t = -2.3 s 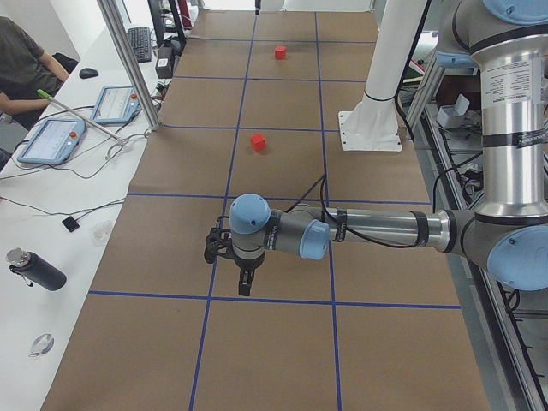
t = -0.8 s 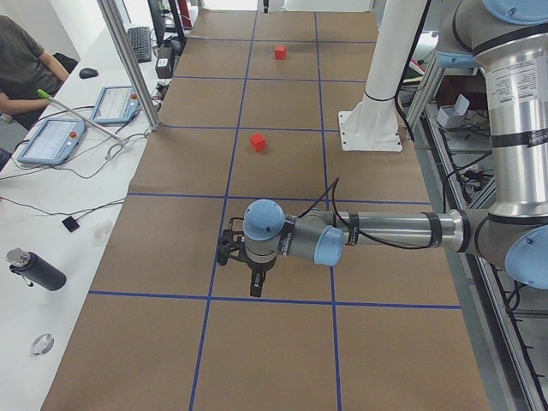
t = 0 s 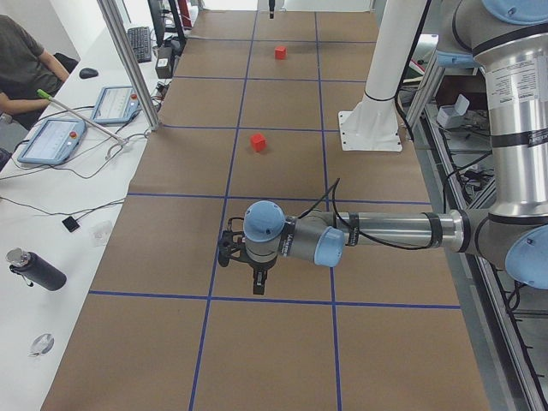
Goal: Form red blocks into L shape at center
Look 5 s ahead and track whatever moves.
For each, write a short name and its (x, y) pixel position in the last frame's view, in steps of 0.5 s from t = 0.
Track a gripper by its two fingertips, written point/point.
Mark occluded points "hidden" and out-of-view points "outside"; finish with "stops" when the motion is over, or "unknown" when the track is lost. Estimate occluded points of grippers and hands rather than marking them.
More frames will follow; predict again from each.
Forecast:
red cube: (280, 53) (280, 53) (280, 53) (280, 53) (280, 53) (280, 53) (278, 55) (269, 66) (265, 80) (264, 97) (264, 112)
robot's right gripper: (272, 20)/(272, 15) (276, 39)/(280, 33) (280, 50)/(285, 43) (281, 53)/(286, 46) (280, 56)/(284, 48) (280, 57)/(284, 49) (280, 56)/(282, 52) (268, 63)/(272, 60) (264, 85)/(268, 81) (262, 105)/(266, 100) (265, 115)/(268, 110)

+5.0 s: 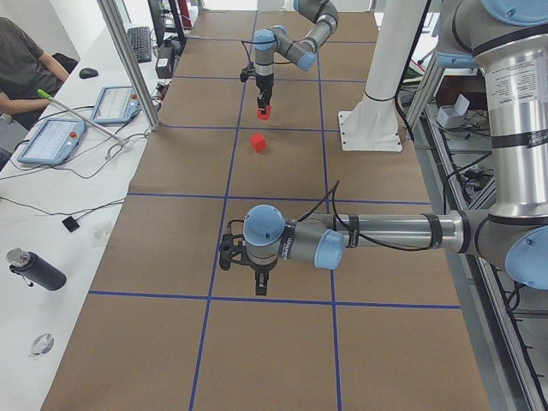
red cube: (264, 112) (266, 118) (268, 122) stops
robot's left gripper: (261, 287)/(263, 257) (261, 287)/(263, 257) (262, 285)/(264, 255) (262, 285)/(264, 255) (262, 285)/(264, 255) (261, 284)/(263, 254) (255, 258)/(255, 230) (256, 202)/(250, 179) (264, 162)/(258, 144) (267, 142)/(262, 128) (267, 141)/(259, 128)
robot's right gripper: (264, 115)/(268, 109) (268, 121)/(270, 115) (271, 124)/(272, 118) (272, 126)/(273, 119) (272, 127)/(273, 120) (272, 128)/(273, 117) (267, 115)/(269, 105) (262, 79)/(265, 71) (259, 54)/(260, 47) (259, 50)/(260, 42) (259, 50)/(260, 42)

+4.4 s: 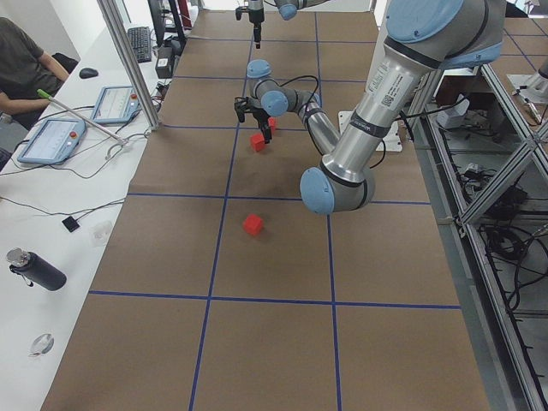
red cube: (258, 142) (258, 142) (258, 142) (258, 142) (257, 142) (257, 141) (254, 135) (247, 121) (245, 114) (246, 113) (249, 118)
robot's left gripper: (267, 143)/(262, 129) (268, 141)/(260, 128) (265, 143)/(255, 131) (262, 146)/(252, 133) (263, 147)/(253, 134) (261, 149)/(252, 137) (258, 143)/(252, 136) (246, 125)/(245, 117) (242, 118)/(241, 111) (245, 119)/(245, 111) (249, 123)/(249, 116)

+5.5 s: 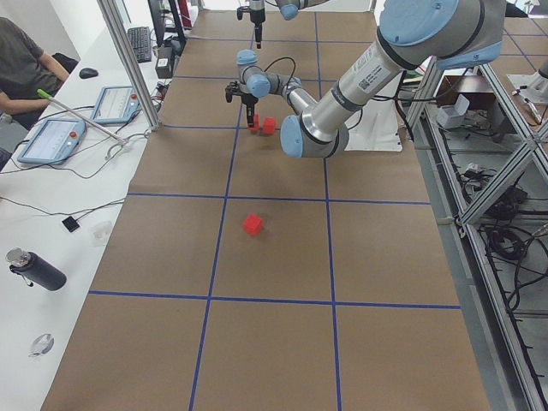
robot's left gripper: (252, 127)/(252, 120) (253, 128)/(254, 121) (256, 131)/(257, 123) (259, 130)/(260, 123) (261, 129)/(262, 122) (261, 130)/(262, 123) (261, 130)/(262, 123) (261, 128)/(262, 115) (265, 150)/(267, 135) (255, 187)/(261, 171) (242, 217)/(255, 201)

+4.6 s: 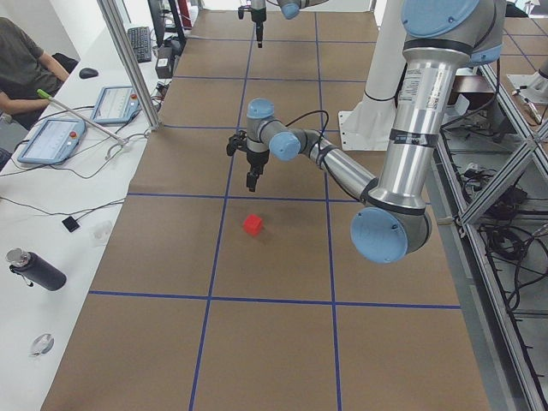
red cube: (253, 224) (253, 224) (253, 224) (253, 224) (253, 224) (253, 224) (254, 217) (254, 207) (253, 182) (254, 164) (256, 146)
robot's left gripper: (252, 191)/(260, 175) (242, 219)/(255, 203) (242, 227)/(254, 210) (242, 229)/(253, 212) (241, 230)/(253, 213) (242, 231)/(253, 214) (243, 230)/(251, 217) (246, 213)/(251, 202) (247, 190)/(247, 178) (256, 166)/(248, 158) (263, 150)/(253, 145)

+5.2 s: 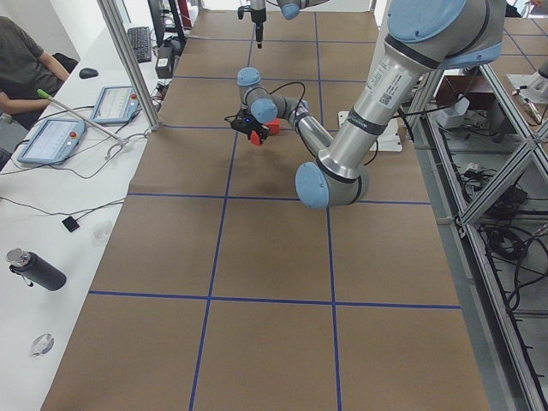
robot's left gripper: (261, 144)/(251, 140) (260, 139)/(249, 138) (264, 136)/(253, 136) (267, 134)/(256, 134) stops

